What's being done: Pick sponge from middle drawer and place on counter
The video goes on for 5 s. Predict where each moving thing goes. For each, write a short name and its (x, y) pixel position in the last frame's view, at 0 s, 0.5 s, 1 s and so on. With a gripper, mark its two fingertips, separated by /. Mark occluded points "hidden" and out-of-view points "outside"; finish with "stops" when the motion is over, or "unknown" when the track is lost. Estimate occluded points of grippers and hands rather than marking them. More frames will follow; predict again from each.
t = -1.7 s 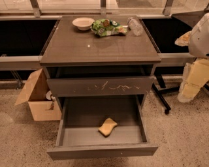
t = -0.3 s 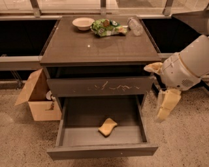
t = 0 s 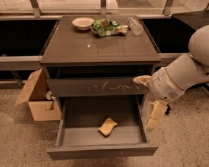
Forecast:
robot gripper with yellow fingers: (134, 80)/(148, 130) (131, 82)/(144, 131) (124, 90)/(139, 133) (117, 99)/(133, 136) (114, 101)/(131, 136) (112, 103)/(129, 137) (108, 106)/(126, 137) (105, 108)/(124, 137) (104, 110)/(122, 137) (103, 111)/(120, 138) (102, 113)/(118, 139)

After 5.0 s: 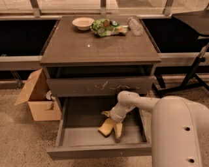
yellow sponge: (107, 127) (107, 128) (107, 128) (108, 128) (113, 123) (118, 120) (119, 115) (120, 105) (122, 94) (124, 90) (128, 78)
robot gripper with yellow fingers: (102, 113)/(118, 139) (102, 117)/(115, 138) (103, 121)/(112, 136) (104, 123)/(111, 134) (110, 118)/(117, 130) (115, 114)/(123, 127) (115, 109)/(123, 123) (116, 99)/(124, 114) (118, 87)/(126, 103) (119, 82)/(128, 99) (123, 70)/(133, 88)

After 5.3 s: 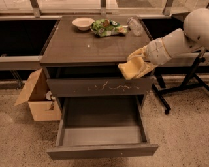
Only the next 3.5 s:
yellow sponge: (132, 68) (133, 61) (131, 55) (128, 49) (128, 43) (130, 38) (131, 38) (128, 46)
robot gripper with yellow fingers: (127, 60)/(136, 78) (129, 53)/(137, 71) (127, 46)/(134, 64) (125, 40)/(130, 58) (125, 35)/(128, 53) (129, 31)/(129, 48) (130, 28)/(129, 48) (137, 23)/(132, 53)

